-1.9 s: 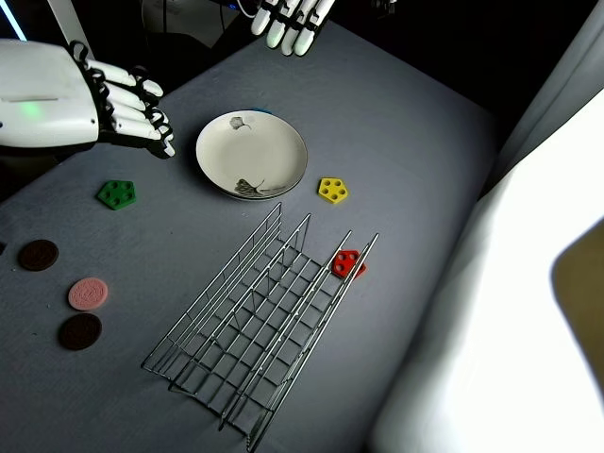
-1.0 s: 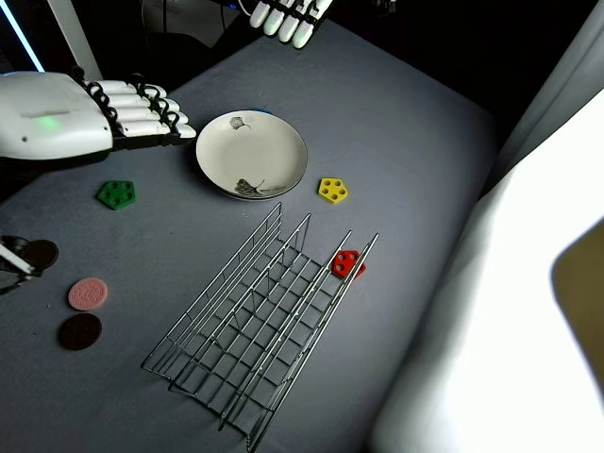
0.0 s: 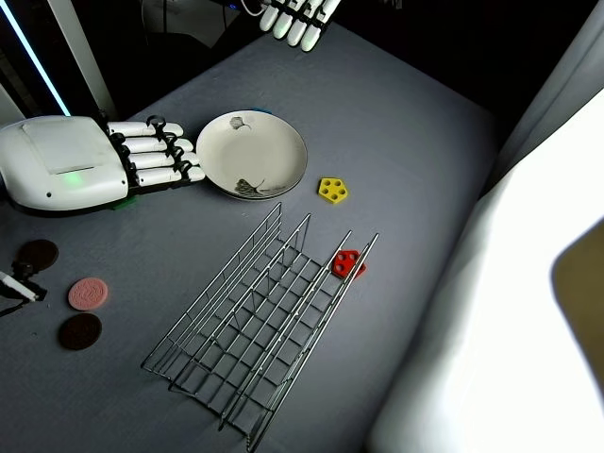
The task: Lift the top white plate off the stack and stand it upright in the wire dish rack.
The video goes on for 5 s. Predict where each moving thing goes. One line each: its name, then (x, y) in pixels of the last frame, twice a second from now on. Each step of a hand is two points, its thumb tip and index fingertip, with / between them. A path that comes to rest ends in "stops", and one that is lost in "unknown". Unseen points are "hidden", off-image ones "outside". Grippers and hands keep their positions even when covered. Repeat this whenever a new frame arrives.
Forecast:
white plate with two leaf prints: (251, 154) (251, 154) (251, 154) (251, 154) (251, 154) (251, 154) (251, 154) (252, 156) (249, 156) (243, 159) (237, 161)
left robot hand: (104, 146)/(182, 131) (115, 151)/(199, 134) (114, 150)/(196, 129) (118, 147)/(197, 115) (117, 149)/(195, 117) (115, 150)/(191, 119) (112, 149)/(187, 117) (109, 143)/(183, 105) (116, 147)/(183, 95) (130, 164)/(195, 106) (144, 182)/(206, 116)
right robot hand: (270, 0)/(264, 27) (255, 0)/(249, 53) (250, 28)/(244, 84) (253, 51)/(248, 104) (255, 61)/(251, 116) (259, 68)/(256, 125) (261, 74)/(260, 133) (261, 78)/(259, 135) (256, 81)/(255, 138) (247, 89)/(247, 147) (238, 98)/(239, 156)

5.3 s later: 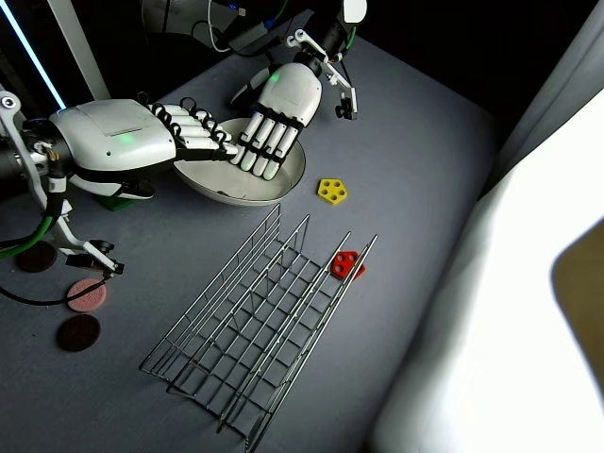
white plate with two leaf prints: (233, 162) (236, 163) (239, 163) (243, 163) (246, 162) (244, 161) (240, 159) (234, 150) (233, 135) (238, 127) (244, 120)
white plate with central flower print: (252, 160) (252, 160) (252, 160) (252, 160) (252, 160) (252, 160) (264, 162) (280, 165) stops
left robot hand: (152, 193)/(213, 123) (156, 194)/(216, 130) (160, 196)/(219, 138) (174, 199)/(226, 146) (190, 197)/(230, 153) (196, 189)/(229, 151) (199, 170)/(231, 133) (203, 140)/(236, 105) (206, 117)/(241, 85) (212, 103)/(249, 72) (218, 93)/(257, 62)
right robot hand: (232, 103)/(234, 161) (232, 103)/(234, 162) (231, 104)/(234, 163) (232, 104)/(235, 163) (232, 105)/(235, 163) (234, 104)/(237, 162) (256, 102)/(271, 158) (296, 94)/(331, 146) (316, 82)/(354, 131) (329, 76)/(362, 123) (340, 72)/(369, 118)

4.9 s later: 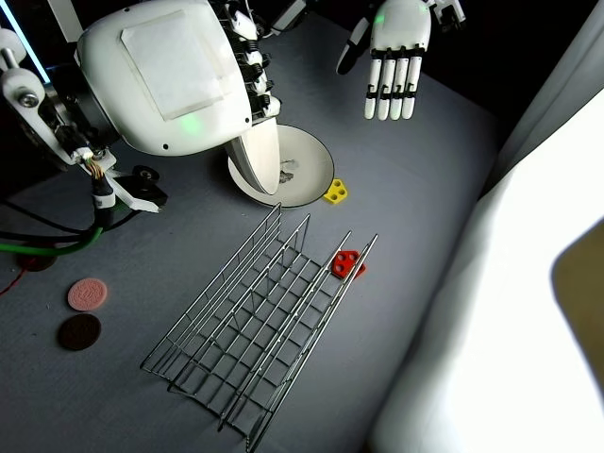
white plate with two leaf prints: (243, 120) (252, 123) (264, 136) (275, 157) (284, 187) (292, 217) (293, 248) (294, 260) (296, 267) (292, 272) (288, 278)
left robot hand: (217, 93)/(255, 61) (226, 95)/(265, 67) (238, 103)/(278, 77) (249, 121)/(291, 96) (260, 151)/(304, 128) (270, 181)/(318, 160) (274, 213)/(325, 198) (276, 222)/(330, 214) (277, 230)/(331, 229) (272, 240)/(324, 242) (266, 251)/(318, 256)
right robot hand: (340, 72)/(368, 117) (341, 74)/(369, 119) (337, 74)/(363, 120) (335, 74)/(358, 119) (334, 72)/(357, 117) (333, 70)/(356, 114) (330, 67)/(352, 111) (330, 65)/(349, 108) (327, 66)/(348, 109) (324, 67)/(344, 106) (321, 67)/(340, 104)

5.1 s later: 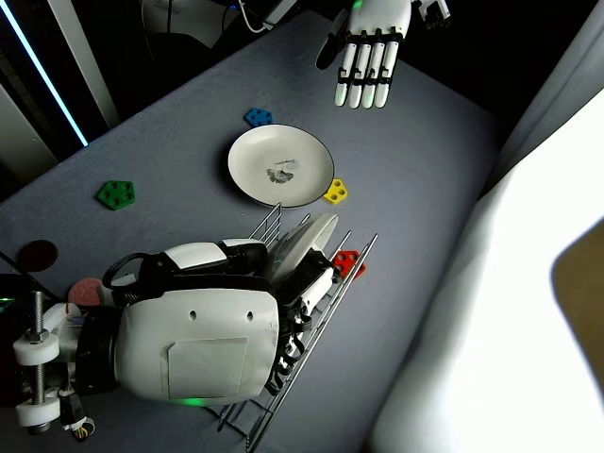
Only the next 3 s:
left robot hand: (265, 253)/(316, 259) (267, 250)/(317, 259) (269, 248)/(318, 259) (269, 236)/(340, 259) (271, 219)/(349, 247) (271, 199)/(373, 237) (270, 193)/(394, 237)

